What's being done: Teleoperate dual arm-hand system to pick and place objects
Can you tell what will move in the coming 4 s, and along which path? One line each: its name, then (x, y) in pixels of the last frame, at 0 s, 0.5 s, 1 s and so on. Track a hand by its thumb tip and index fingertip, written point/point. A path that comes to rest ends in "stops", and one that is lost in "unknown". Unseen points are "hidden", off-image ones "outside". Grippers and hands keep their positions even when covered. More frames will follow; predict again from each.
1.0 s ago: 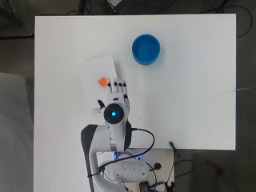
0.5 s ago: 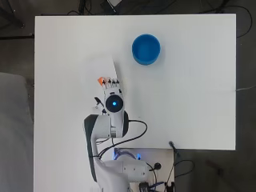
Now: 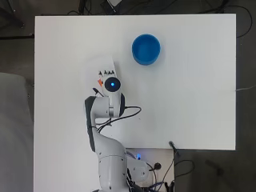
orange cube: (103, 82) (102, 86) (106, 75) (139, 52) (144, 38) hidden hidden hidden hidden
five-fingered robot hand: (94, 88)/(100, 73) (98, 90)/(102, 81) (102, 80)/(106, 70) (134, 58)/(139, 47) (143, 47)/(147, 37) (145, 49)/(150, 40) (144, 42)/(149, 27) (144, 42)/(150, 27) (138, 42)/(146, 26)

